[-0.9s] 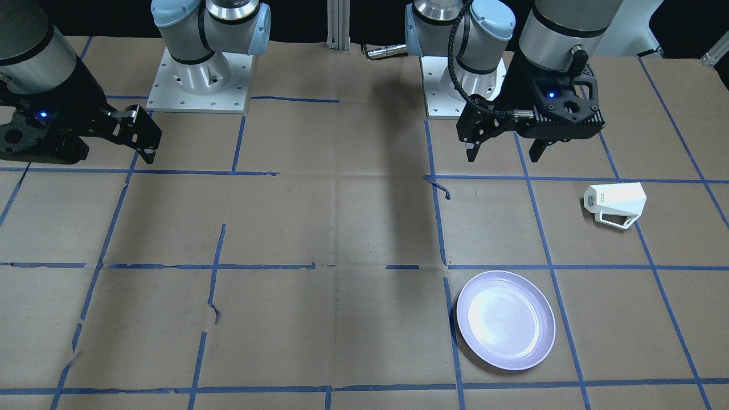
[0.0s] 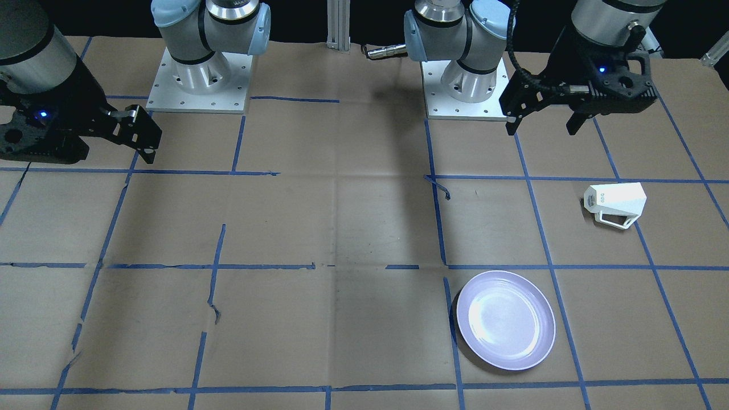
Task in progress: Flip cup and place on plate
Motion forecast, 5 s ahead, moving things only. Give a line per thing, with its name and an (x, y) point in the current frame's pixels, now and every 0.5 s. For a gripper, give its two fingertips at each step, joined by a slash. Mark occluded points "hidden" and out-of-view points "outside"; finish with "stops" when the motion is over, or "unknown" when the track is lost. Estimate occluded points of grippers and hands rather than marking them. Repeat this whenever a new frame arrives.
robot's left gripper: (568, 132)/(513, 132) (640, 104)/(588, 97) (697, 97)/(651, 84) outside/(692, 94) outside/(704, 122) (698, 175)/(680, 157) (670, 194)/(657, 173) (646, 196)/(640, 173) (634, 197)/(630, 174) (628, 192)/(626, 182) (636, 186)/(636, 184)

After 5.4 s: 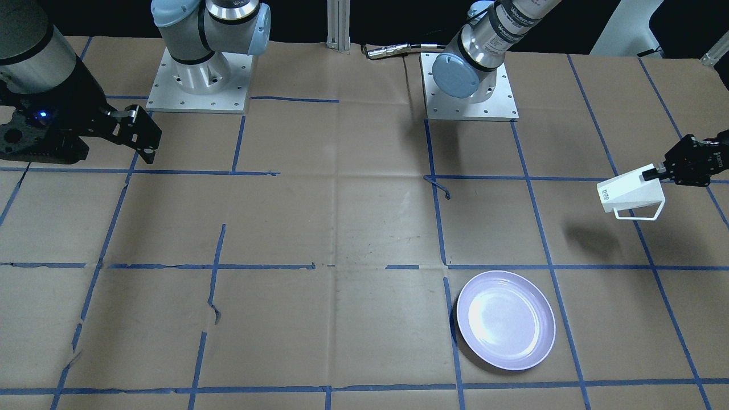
white faceted cup: (631, 192) (603, 217) (575, 241) (549, 264) (535, 280) (521, 295) (510, 306) stops
robot's left gripper: (642, 179)/(642, 178) (614, 179)/(613, 178) (568, 213)/(566, 212) (536, 245)/(534, 244) (513, 270)/(511, 269) (507, 287)/(505, 286) (499, 291)/(497, 290) (496, 291)/(492, 290) (514, 296)/(481, 279) (526, 279)/(478, 263) (515, 230)/(462, 221)

